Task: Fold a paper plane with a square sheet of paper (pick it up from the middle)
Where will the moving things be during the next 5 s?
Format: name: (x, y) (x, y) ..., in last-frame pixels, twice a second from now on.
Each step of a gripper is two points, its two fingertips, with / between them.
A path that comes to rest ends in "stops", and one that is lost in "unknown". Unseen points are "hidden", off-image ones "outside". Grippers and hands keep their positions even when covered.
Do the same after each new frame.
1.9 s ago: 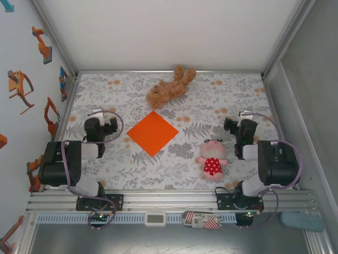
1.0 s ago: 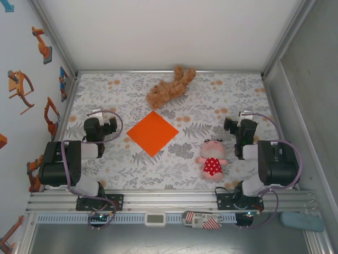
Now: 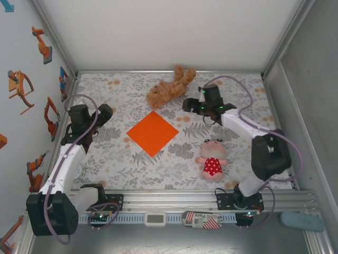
orange sheet of paper: (153, 133) (153, 133) (153, 133) (171, 140) (171, 140) (171, 140) (167, 138) (166, 138) (164, 137) (163, 135) (162, 134)
robot's left gripper: (94, 120)/(107, 109) (101, 127)/(113, 115) (107, 129)/(119, 118) (116, 132)/(128, 121) (150, 133)/(161, 127) (156, 136)/(168, 130) (153, 134)/(165, 128) (154, 132)/(168, 127) (154, 136)/(168, 131) (153, 136)/(167, 128) (153, 136)/(166, 129)
robot's right gripper: (185, 105)/(198, 107) (147, 119)/(157, 119) (147, 121)/(157, 121) (173, 130)/(183, 134) (178, 124)/(186, 127) (179, 132)/(186, 135) (180, 135)/(188, 137) (181, 136)/(185, 137) (179, 137)/(183, 138) (175, 135)/(179, 136) (168, 133)/(171, 134)

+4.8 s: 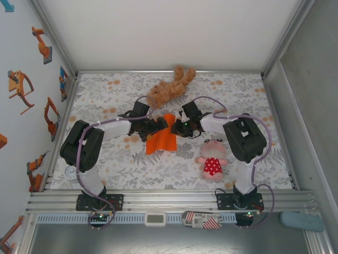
orange sheet of paper: (162, 134) (161, 134) (160, 132) (160, 122) (161, 111) (161, 105) (161, 105) (169, 107) (181, 109) (182, 116) (176, 128)
robot's left gripper: (153, 136)/(167, 129) (153, 136)/(164, 130) (152, 136)/(162, 132) (153, 131)/(159, 129) (153, 112)/(157, 110) (158, 104)/(160, 101) (156, 106)/(158, 103) (155, 111)/(159, 106) (141, 122)/(151, 113) (141, 130)/(150, 120) (150, 135)/(161, 127)
robot's right gripper: (171, 133)/(174, 134) (168, 133)/(171, 134) (168, 133)/(171, 134) (173, 125)/(177, 127) (174, 110)/(180, 115) (168, 100)/(170, 106) (168, 101)/(169, 104) (172, 106)/(172, 106) (188, 102)/(188, 102) (169, 119)/(169, 119) (171, 130)/(171, 130)

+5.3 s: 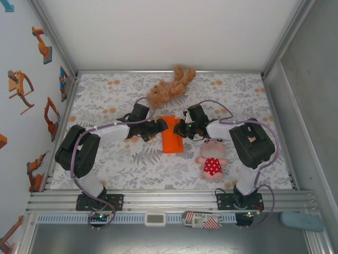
robot's left gripper: (156, 135)/(167, 129) (161, 135)/(169, 131) (163, 136)/(170, 133) (163, 137)/(169, 134) (163, 137)/(170, 136) stops
robot's right gripper: (173, 132)/(173, 132) (175, 131)/(175, 131) (175, 130)/(175, 130) (184, 126)/(188, 128) (186, 125)/(194, 129) (188, 125)/(196, 129) (189, 127)/(197, 131) (190, 128)/(197, 132) (188, 127)/(194, 131) (183, 132)/(185, 134) (187, 128)/(189, 129)

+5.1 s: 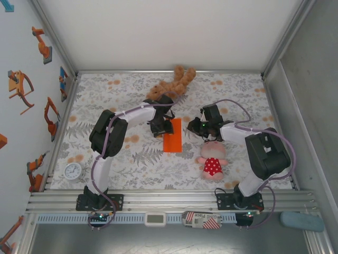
robot's left gripper: (162, 138)/(171, 137) (162, 138)/(171, 137) (162, 138)/(171, 137) (162, 138)/(171, 137) (162, 138)/(171, 137) (160, 136)/(170, 134) (169, 128)/(172, 126) (172, 134)/(172, 134) (173, 137)/(174, 137) (169, 137)/(171, 137) (156, 137)/(158, 136)
robot's right gripper: (188, 127)/(190, 129) (188, 127)/(190, 129) (181, 130)/(181, 131) (176, 135)/(176, 135) stops

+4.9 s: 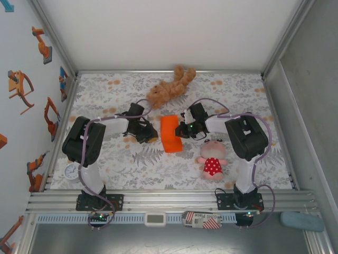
robot's left gripper: (157, 139)/(158, 138) (169, 136)/(170, 135) (154, 132)/(155, 131) (169, 130)/(171, 129) (160, 127)/(161, 127) (161, 124)/(163, 123) (163, 124)/(164, 124) (159, 121)/(161, 120) (153, 119)/(154, 118) (171, 134)/(172, 133) (171, 140)/(172, 140)

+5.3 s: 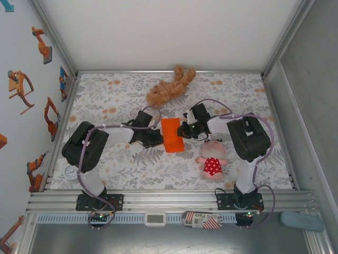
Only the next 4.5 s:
robot's left gripper: (163, 143)/(164, 143) (167, 135)/(167, 135) (172, 141)/(173, 141) (163, 152)/(163, 152) (171, 141)/(172, 141) (165, 153)/(165, 153) (154, 142)/(158, 141) (158, 129)/(164, 126) (164, 127)/(170, 125) (163, 130)/(168, 128)
robot's right gripper: (178, 136)/(178, 136) (178, 136)/(178, 136) (178, 136)/(178, 136) (178, 136)/(178, 136) (178, 136)/(178, 136) (177, 135)/(177, 135) (174, 132)/(174, 132) (175, 118)/(183, 121) (183, 128)/(189, 131) (181, 135)/(186, 139)

